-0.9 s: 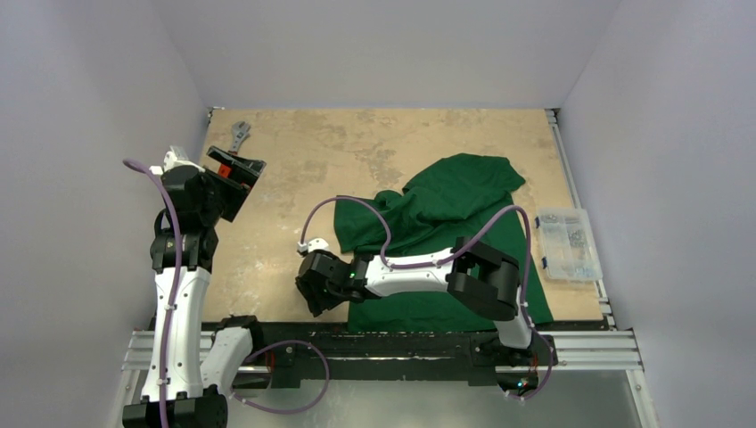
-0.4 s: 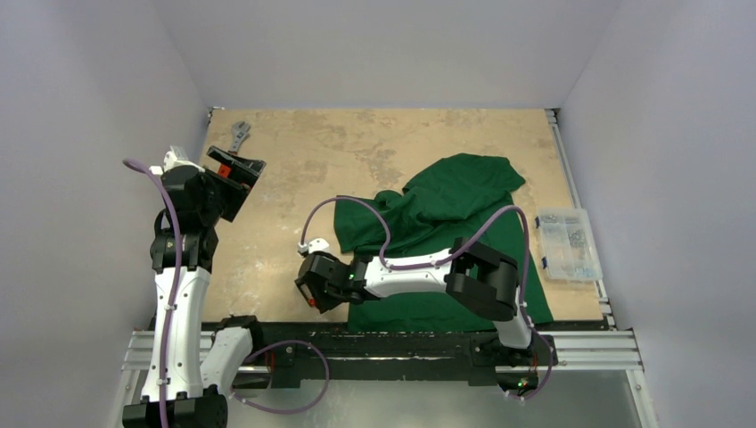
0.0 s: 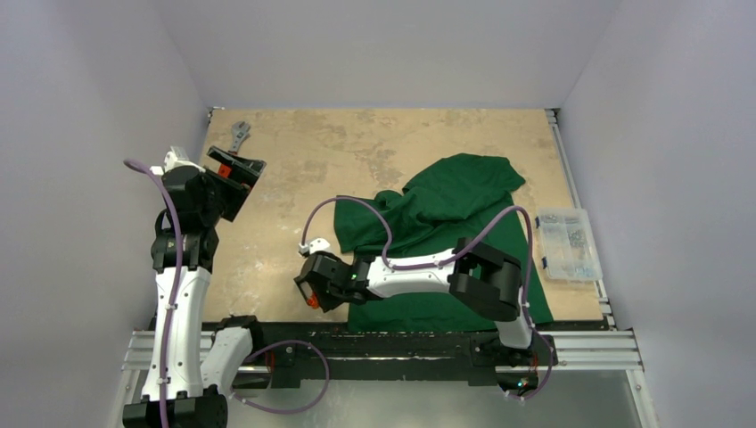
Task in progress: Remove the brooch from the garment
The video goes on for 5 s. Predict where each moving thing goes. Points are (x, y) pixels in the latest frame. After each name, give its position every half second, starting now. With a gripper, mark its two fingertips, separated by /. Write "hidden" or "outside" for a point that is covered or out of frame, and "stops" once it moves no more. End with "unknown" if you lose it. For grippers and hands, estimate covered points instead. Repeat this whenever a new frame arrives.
robot's right gripper: (321, 303)/(329, 297) (310, 305)/(329, 292) (305, 302)/(327, 289) (309, 302)/(325, 293) (316, 301)/(326, 295) (307, 304)/(328, 289) (304, 304)/(325, 290) (309, 300)/(323, 291) (313, 300)/(326, 291) (311, 297)/(324, 287) (304, 293)/(318, 283)

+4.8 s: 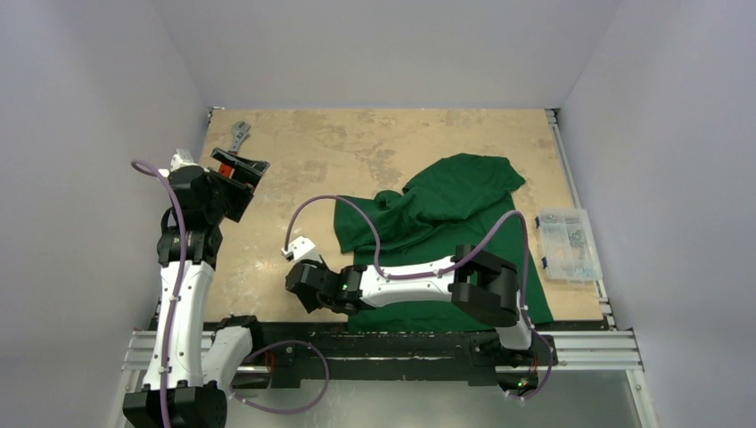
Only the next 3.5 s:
robot's left gripper: (250, 194)/(266, 164) (251, 194)/(266, 164) (251, 194)/(267, 164) (251, 194)/(267, 164) (251, 195)/(267, 165) (250, 188)/(276, 165) (247, 164)/(280, 155) (264, 171)/(295, 179)
robot's right gripper: (305, 295)/(319, 285) (302, 284)/(315, 275) (303, 284)/(316, 274) (298, 288)/(320, 270) (298, 286)/(324, 267) (320, 281)/(346, 261) (368, 199)/(401, 189) (460, 142)/(494, 146)

